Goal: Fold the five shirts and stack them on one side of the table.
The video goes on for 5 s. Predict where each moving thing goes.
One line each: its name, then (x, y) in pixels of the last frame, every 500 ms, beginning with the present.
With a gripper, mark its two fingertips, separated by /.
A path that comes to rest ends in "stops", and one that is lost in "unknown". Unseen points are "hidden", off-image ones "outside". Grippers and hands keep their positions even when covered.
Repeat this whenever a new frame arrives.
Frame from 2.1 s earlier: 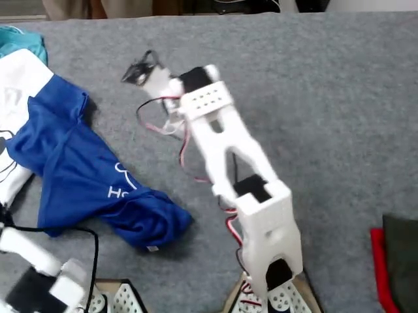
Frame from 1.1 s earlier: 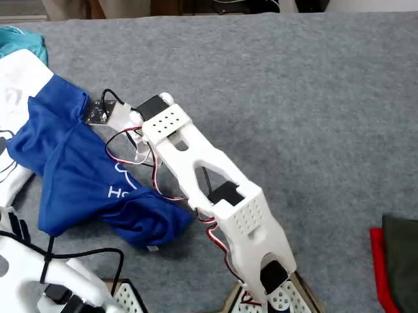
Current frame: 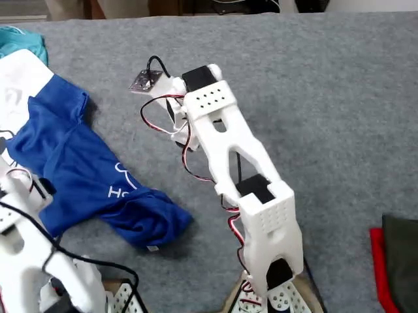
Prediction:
blue T-shirt: (88, 172) (86, 173) (90, 170) (101, 164) (103, 166) (103, 166) (103, 166) (106, 165) (115, 164) (138, 161) (171, 159)
left gripper: (56, 194)/(47, 202) (47, 201)/(43, 205) (70, 166)/(67, 171) (142, 181)/(138, 186) (97, 122)/(86, 147) (34, 159)/(19, 186) (40, 178)/(14, 201) (42, 182)/(13, 202) (44, 181)/(14, 201) (51, 178)/(22, 196) (60, 174)/(32, 190)
right gripper: (188, 151)/(198, 145) (188, 151)/(198, 145) (207, 145)/(218, 140) (281, 124)/(298, 124) (247, 124)/(268, 120) (164, 128)/(184, 114) (124, 132)/(136, 122) (125, 133)/(132, 127) (156, 126)/(161, 123) (224, 115)/(229, 113) (296, 138)/(302, 138)

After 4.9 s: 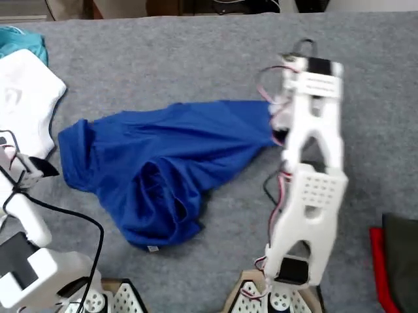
blue T-shirt: (161, 158) (212, 162) (234, 163) (234, 163) (234, 163) (234, 163) (235, 162) (238, 160) (258, 140) (285, 129) (285, 137)
left gripper: (59, 174)/(31, 190) (64, 173)/(36, 188) (64, 173)/(36, 188) (55, 176)/(26, 192) (41, 193)/(12, 209) (41, 193)/(12, 209) (41, 193)/(12, 209) (46, 192)/(16, 207) (109, 185)/(75, 192) (165, 168)/(127, 171) (206, 142)/(182, 150)
right gripper: (282, 136)/(288, 135) (350, 150)/(356, 151) (356, 140)/(372, 145) (188, 110)/(209, 99) (121, 136)/(138, 120) (120, 136)/(128, 128) (132, 127)/(137, 123) (138, 96)/(143, 93) (216, 19)/(222, 17) (331, 27)/(337, 27) (332, 68)/(338, 69)

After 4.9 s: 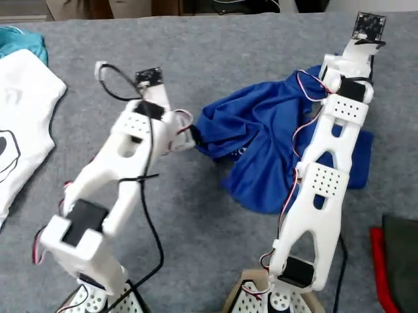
blue T-shirt: (285, 137) (285, 137) (285, 136) (272, 128) (258, 117) (253, 113) (244, 102) (241, 148) (235, 172) (223, 157) (218, 150)
left gripper: (205, 145)/(180, 153) (208, 132)/(192, 138) (211, 119)/(205, 123) (183, 86)/(179, 89) (164, 60)/(160, 64) (152, 51)/(151, 55) (125, 31)/(131, 36) (91, 100)/(100, 105) (90, 129)/(95, 133) (113, 94)/(112, 97) (127, 81)/(123, 84)
right gripper: (332, 68)/(338, 69) (332, 67)/(338, 68) (333, 65)/(339, 67) (333, 65)/(339, 67) (332, 68)/(338, 70) (334, 57)/(341, 58) (343, 17)/(352, 19) (386, 53)/(393, 52) (374, 72)/(379, 70) (308, 46)/(314, 44) (282, 33)/(289, 31)

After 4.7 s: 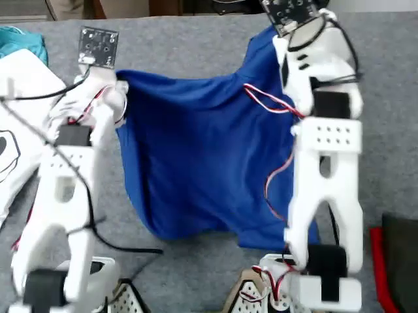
blue T-shirt: (219, 151) (218, 149) (217, 150) (217, 162) (218, 173) (221, 179) (225, 184) (224, 184) stops
left gripper: (123, 80)/(119, 82) (130, 82)/(126, 85) (135, 90)/(131, 93) (132, 118)/(128, 120) (130, 146)/(125, 148) (131, 172)/(126, 175) (127, 188)/(121, 190) (139, 182)/(122, 187) (144, 162)/(126, 167) (148, 149)/(133, 153) (144, 142)/(131, 145)
right gripper: (282, 36)/(289, 34) (283, 30)/(289, 29) (284, 35)/(290, 34) (289, 79)/(296, 78) (293, 129)/(300, 129) (298, 189)/(304, 190) (316, 209)/(321, 211) (317, 208)/(329, 213) (296, 171)/(315, 174) (274, 141)/(291, 140) (276, 131)/(288, 130)

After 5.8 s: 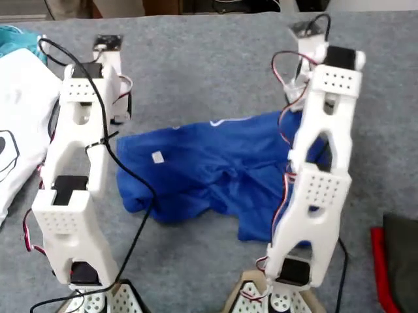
left gripper: (129, 124)/(116, 128) (131, 138)/(115, 146) (141, 179)/(125, 188) (147, 190)/(135, 196) (140, 190)/(135, 194) (140, 190)/(135, 194) (140, 190)/(135, 194) (140, 190)/(135, 194) (140, 190)/(135, 194) (140, 190)/(135, 194) (142, 183)/(137, 187)
right gripper: (293, 113)/(302, 115) (297, 128)/(308, 129) (280, 167)/(294, 167) (259, 166)/(274, 163) (262, 168)/(278, 166) (272, 173)/(287, 172) (273, 174)/(287, 172) (273, 174)/(282, 173) (272, 176)/(280, 175) (271, 189)/(278, 188) (272, 195)/(279, 194)

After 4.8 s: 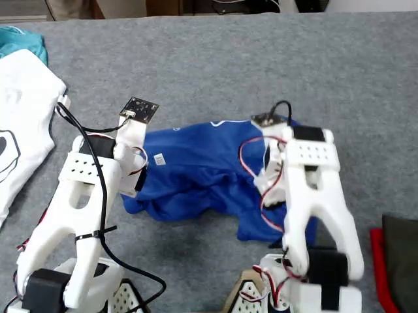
blue T-shirt: (226, 175) (226, 175) (226, 175) (228, 166) (230, 144) (231, 139) stops
left gripper: (140, 190)/(135, 194) (145, 172)/(140, 175) (150, 153)/(145, 156) (159, 141)/(154, 143) (157, 112)/(152, 114) (149, 105)/(144, 107) (144, 104)/(138, 106) (140, 123)/(130, 128) (114, 155)/(97, 162) (115, 156)/(95, 166) (137, 140)/(118, 154)
right gripper: (270, 206)/(278, 205) (274, 177)/(281, 176) (277, 149)/(284, 147) (270, 132)/(278, 131) (271, 113)/(278, 112) (279, 108)/(286, 108) (288, 101)/(297, 101) (313, 112)/(326, 114) (344, 148)/(357, 153) (347, 170)/(360, 175) (337, 175)/(350, 181)

